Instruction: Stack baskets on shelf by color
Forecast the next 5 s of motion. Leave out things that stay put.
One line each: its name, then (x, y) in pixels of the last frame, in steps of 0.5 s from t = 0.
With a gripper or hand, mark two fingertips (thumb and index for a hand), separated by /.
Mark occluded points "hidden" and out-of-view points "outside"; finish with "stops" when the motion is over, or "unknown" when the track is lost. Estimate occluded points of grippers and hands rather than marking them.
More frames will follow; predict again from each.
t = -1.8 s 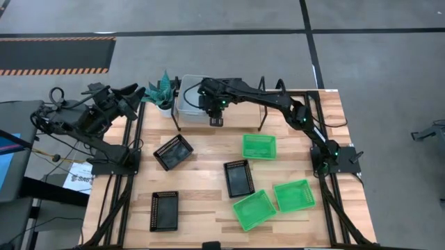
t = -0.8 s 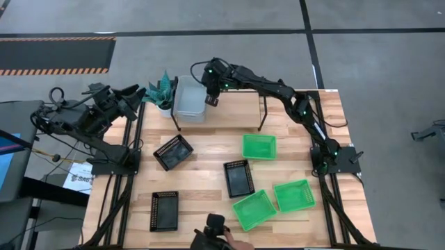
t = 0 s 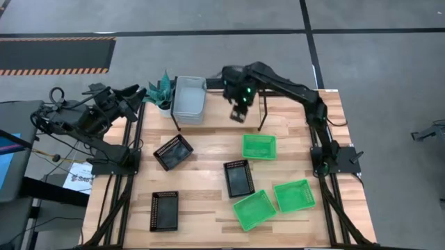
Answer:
green plastic basket: (259, 147) (259, 147) (259, 147) (259, 147) (259, 147) (258, 148) (254, 142) (242, 128) (231, 114) (224, 105) (224, 104)
robot's right gripper: (238, 116)/(240, 110) (265, 151)/(267, 142) (272, 151)/(279, 147) (278, 146)/(275, 139) (279, 148)/(275, 142) (280, 151)/(280, 151) (255, 143)/(255, 143) (234, 117)/(234, 117) (230, 118)/(230, 117) (228, 117)/(229, 113) (237, 137)/(237, 129)

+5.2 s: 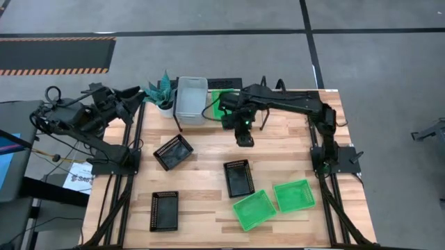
black plastic basket: (239, 178) (239, 178) (239, 178) (240, 171) (243, 131) (245, 92) (247, 94) (249, 97) (250, 99) stops
operator's hand: outside outside outside outside outside (285, 243)/(289, 232) (286, 239)/(291, 227) (288, 235)/(293, 222) (289, 231)/(296, 217) (281, 236)/(285, 223) (273, 241)/(275, 229)
robot's right gripper: (238, 145)/(236, 137) (240, 163)/(238, 156) (237, 167)/(236, 160) (239, 164)/(239, 163) (237, 129)/(237, 128) (251, 78)/(251, 78) (252, 89)/(252, 89) (250, 90)/(250, 90) (253, 87)/(253, 86) (252, 89)/(252, 86) (242, 80)/(243, 72)

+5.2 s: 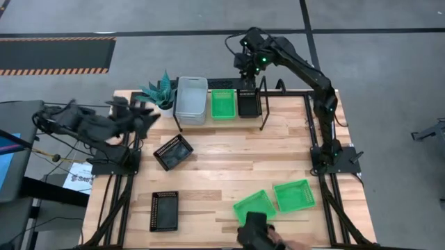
black plastic basket: (173, 152) (173, 152) (173, 152) (202, 155) (224, 157) (226, 157) (226, 157) (226, 158) (227, 152) (231, 119) (245, 103)
operator's hand: (270, 243)/(270, 231) outside outside outside outside outside outside outside outside outside (291, 234)/(298, 221)
robot's left gripper: (155, 110)/(161, 114) (150, 127)/(160, 130) (157, 140)/(167, 142) (189, 159)/(196, 160) (215, 157)/(218, 158) (201, 151)/(203, 151) (186, 147)/(189, 146) (184, 148)/(188, 148) (184, 148)/(188, 148) (184, 143)/(187, 143) (184, 139)/(188, 139)
robot's right gripper: (238, 82)/(239, 74) (233, 102)/(234, 94) (235, 121)/(235, 112) (242, 133)/(241, 124) (244, 139)/(243, 130) (225, 149)/(222, 141) (220, 143)/(217, 135) (220, 148)/(219, 141) (223, 146)/(223, 146) (230, 92)/(230, 91) (244, 83)/(244, 83)

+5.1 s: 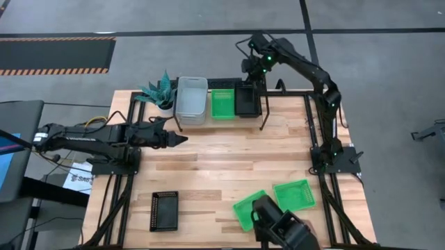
black plastic basket: (164, 211) (164, 211) (164, 211) (164, 211) (164, 211) (164, 211) (164, 211) (164, 211) (165, 211) (172, 207) (184, 196)
operator's hand: (291, 234)/(298, 221) (295, 229)/(303, 215) (297, 226)/(305, 212) (295, 227)/(303, 213) (294, 226)/(302, 212) (292, 228)/(301, 214) (288, 231)/(299, 216) (286, 234)/(298, 219) (286, 234)/(298, 219) (283, 235)/(296, 219) (274, 237)/(292, 221)
robot's left gripper: (184, 138)/(188, 138) (183, 132)/(187, 130) (182, 129)/(186, 127) (182, 128)/(186, 126) (181, 128)/(186, 126) (181, 128)/(186, 126) (185, 152)/(188, 152) (167, 188)/(170, 192) (137, 219)/(144, 225) (164, 214)/(168, 221) (196, 168)/(198, 175)
robot's right gripper: (245, 84)/(245, 84) (249, 82)/(249, 82) (248, 82)/(248, 81) (247, 82)/(247, 81) (246, 85)/(246, 84) (247, 86)/(247, 83) (244, 77)/(244, 70) (242, 74)/(243, 66) (241, 75)/(242, 67) stops

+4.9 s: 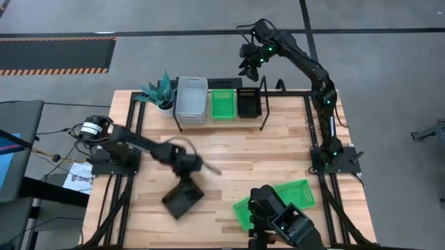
black plastic basket: (183, 199) (190, 185) (197, 172) (204, 159) (204, 159) (204, 159) (208, 162) (212, 158) (230, 107) (244, 86) (250, 96)
operator's hand: (274, 237)/(292, 221) outside outside outside outside outside outside outside (294, 237)/(302, 224) (295, 233)/(303, 220) (296, 228)/(305, 214)
robot's left gripper: (190, 177)/(192, 184) (212, 139)/(214, 145) (213, 118)/(216, 124) (174, 89)/(180, 95) (161, 89)/(166, 95) (160, 91)/(165, 97) (159, 91)/(165, 97) (159, 91)/(165, 97) (157, 90)/(163, 95) (152, 87)/(159, 90) (151, 86)/(159, 89)
robot's right gripper: (238, 75)/(238, 68) (238, 77)/(239, 70) (238, 89)/(240, 84) (223, 120)/(227, 113) (221, 139)/(227, 133) (213, 152)/(219, 146) (216, 154)/(221, 149) (218, 151)/(218, 151) (235, 80)/(235, 80) (247, 73)/(247, 73) (250, 80)/(250, 80)

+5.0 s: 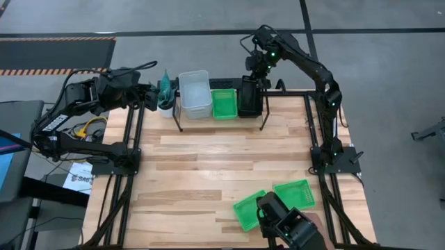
green plastic basket: (294, 196) (294, 196) (294, 196) (294, 196) (294, 196) (294, 196) (294, 196) (294, 196) (282, 167) (263, 89) (231, 79)
operator's hand: (296, 228)/(305, 214) (293, 226)/(301, 212) (289, 224)/(293, 210) outside outside outside outside outside outside outside (273, 235)/(274, 222)
robot's left gripper: (151, 86)/(159, 89) (151, 86)/(159, 89) (151, 86)/(159, 89) (150, 88)/(158, 91) (149, 90)/(157, 95) (157, 84)/(164, 90) (166, 87)/(173, 93) (166, 85)/(172, 92) (165, 86)/(171, 93) (163, 88)/(170, 94) (163, 89)/(170, 94)
robot's right gripper: (250, 80)/(250, 80) (250, 82)/(250, 81) (250, 84)/(249, 81) (248, 83)/(249, 77) (262, 129)/(266, 124) (302, 173)/(312, 170) (304, 191)/(315, 189) (307, 192)/(310, 192) (297, 164)/(297, 164) (277, 84)/(277, 84) (237, 66)/(238, 65)

